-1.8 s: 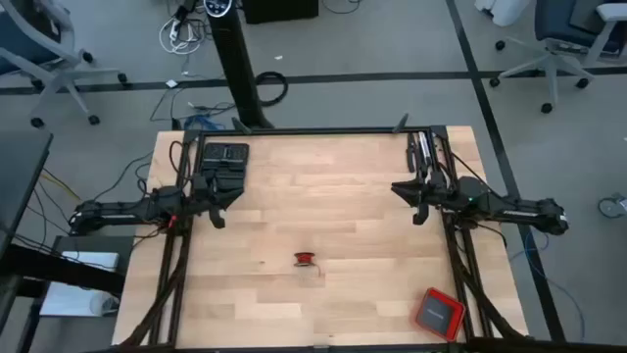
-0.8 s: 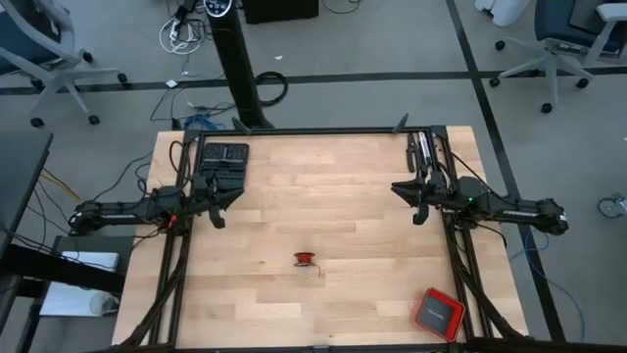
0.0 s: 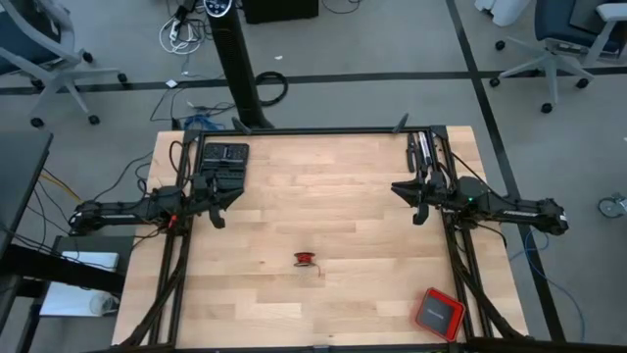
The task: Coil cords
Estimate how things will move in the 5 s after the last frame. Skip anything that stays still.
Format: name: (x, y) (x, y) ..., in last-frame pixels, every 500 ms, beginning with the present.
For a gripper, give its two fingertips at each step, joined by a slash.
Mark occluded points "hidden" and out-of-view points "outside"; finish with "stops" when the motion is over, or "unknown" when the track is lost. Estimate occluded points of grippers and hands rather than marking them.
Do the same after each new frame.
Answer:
robot's left gripper: (244, 189)/(245, 191) (244, 189)/(245, 191) (244, 189)/(245, 191) (244, 189)/(245, 191) (244, 189)/(244, 191) (243, 188)/(244, 190) (243, 187)/(243, 189) (257, 187)/(258, 190) (283, 190)/(284, 193) (303, 191)/(304, 193) (297, 209)/(298, 212)
robot's right gripper: (392, 188)/(392, 184) (392, 188)/(392, 184) (392, 188)/(392, 184) (392, 188)/(392, 184) (392, 188)/(392, 184) (392, 185)/(393, 181) (397, 181)/(397, 178) (386, 191)/(387, 188) (368, 208)/(367, 204) (352, 232)/(351, 229) (341, 241)/(340, 237)

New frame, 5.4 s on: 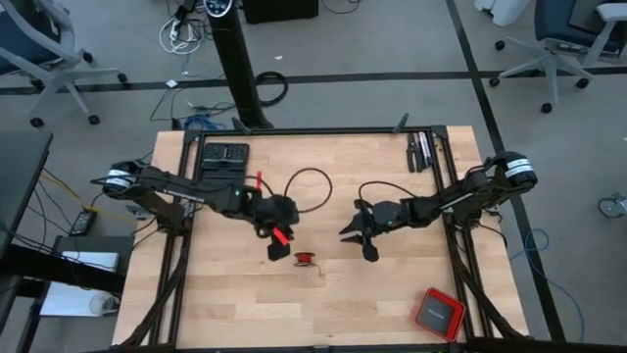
robot's left gripper: (292, 232)/(293, 238) (296, 240)/(298, 249) (294, 247)/(296, 256) (296, 248)/(297, 256) (298, 248)/(298, 257) (298, 245)/(298, 254) (300, 248)/(299, 257) (300, 252)/(300, 256) stops
robot's right gripper: (340, 242)/(339, 235) (341, 243)/(340, 237) (339, 246)/(338, 239) (339, 246)/(338, 240) (339, 246)/(338, 240) (339, 246)/(338, 240) (339, 246)/(338, 240) (339, 246)/(338, 240) (341, 246)/(340, 241) (342, 257)/(340, 251) (331, 266)/(330, 260)

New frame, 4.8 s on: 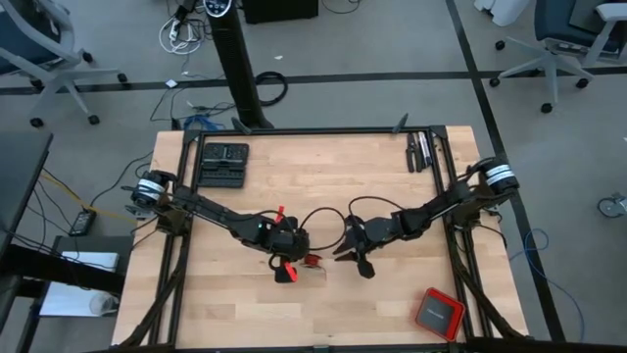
spool of red wire: (312, 261) (314, 262) (315, 261) (315, 261) (317, 261) (320, 262) (322, 262) (322, 262) (322, 261) (320, 256) (312, 237)
robot's left gripper: (300, 255)/(300, 255) (300, 258)/(300, 259) (302, 253)/(302, 259) (308, 251)/(308, 258) (311, 250)/(311, 256) (311, 251)/(311, 257) (313, 255)/(313, 262) (315, 253)/(315, 259) (316, 254)/(316, 258) (314, 252)/(314, 253) (304, 227)/(304, 227)
robot's right gripper: (335, 261)/(334, 256) (330, 266)/(329, 261) (330, 264)/(328, 259) (328, 261)/(327, 255) (327, 260)/(326, 254) (327, 259)/(326, 254) (327, 259)/(326, 253) (327, 259)/(326, 253) (327, 259)/(326, 253) (327, 254)/(326, 249) (335, 236)/(335, 230)

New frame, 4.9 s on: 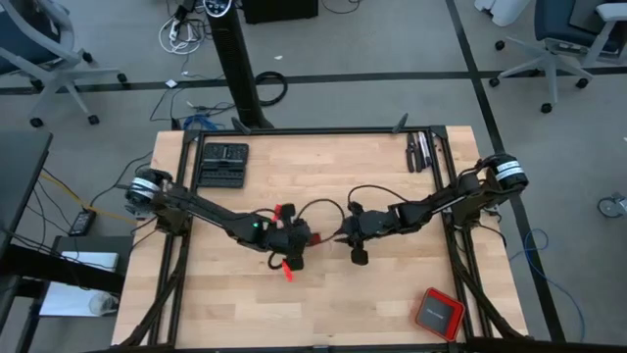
spool of red wire: (312, 239) (304, 226) (288, 214) (289, 196) (289, 195) (289, 195) (290, 195) (289, 197) (291, 201) (294, 200) (293, 191)
robot's left gripper: (306, 233)/(306, 233) (294, 226)/(294, 226) (278, 209)/(278, 209) (278, 191)/(278, 191) (278, 191)/(278, 191) (278, 191)/(278, 191) (279, 192)/(279, 192) (279, 193)/(279, 193) (280, 199)/(280, 199) (283, 200)/(283, 200) (283, 188)/(283, 188)
robot's right gripper: (335, 240)/(335, 235) (333, 228)/(334, 223) (320, 214)/(321, 209) (314, 207)/(316, 201) (317, 207)/(319, 201) (311, 204)/(314, 196) (308, 202)/(311, 194) (309, 201)/(309, 199) (314, 193)/(314, 192) (316, 191)/(316, 191) (311, 199)/(311, 199)

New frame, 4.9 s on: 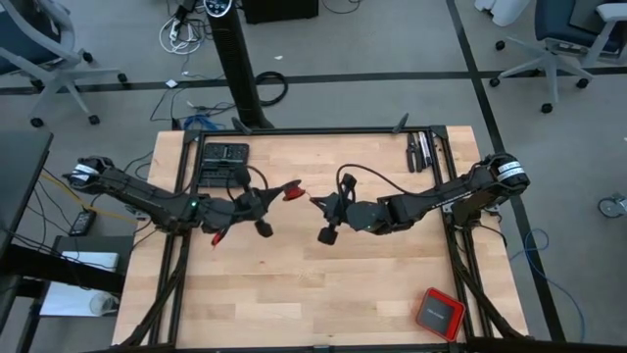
spool of red wire: (293, 191) (294, 191) (293, 188) (292, 184) (292, 179) (293, 174) (292, 169) (294, 173) (295, 177) (288, 173) (287, 168)
robot's left gripper: (282, 189)/(282, 189) (283, 189)/(283, 189) (283, 188)/(283, 188) (281, 178)/(281, 178) (281, 174)/(281, 174) (283, 174)/(283, 174) (281, 169)/(281, 169) (285, 174)/(285, 174) (283, 178)/(283, 178) (278, 175)/(278, 175) (276, 167)/(276, 167)
robot's right gripper: (311, 199)/(311, 199) (306, 206)/(306, 206) (306, 213)/(306, 213) (303, 210)/(303, 210) (299, 212)/(299, 212) (297, 213)/(297, 213) (284, 216)/(284, 216) (294, 204)/(294, 204) (323, 188)/(323, 188) (334, 190)/(334, 190) (309, 230)/(309, 230)

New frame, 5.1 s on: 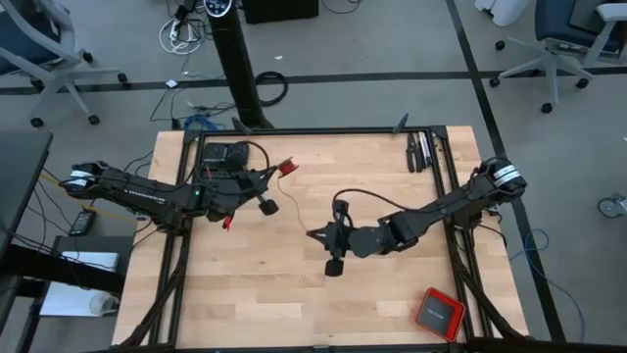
spool of red wire: (287, 167) (292, 177) (293, 183) (287, 181) (284, 176) (282, 165) (281, 160) (294, 167) (303, 188) (305, 208) (305, 222)
robot's left gripper: (276, 167)/(276, 167) (284, 177)/(284, 177) (283, 182)/(283, 182) (276, 178)/(276, 178) (274, 175)/(274, 175) (272, 166)/(272, 166) (270, 161)/(270, 161) (285, 169)/(285, 169) (294, 192)/(294, 192) (295, 197)/(295, 197) (295, 214)/(295, 214)
robot's right gripper: (308, 233)/(308, 233) (332, 202)/(332, 202) (361, 192)/(361, 192) (363, 191)/(363, 191) (364, 206)/(364, 206) (347, 229)/(347, 229) (316, 274)/(316, 273) (321, 272)/(321, 270) (341, 245)/(342, 238) (330, 216)/(331, 209) (323, 218)/(324, 210)

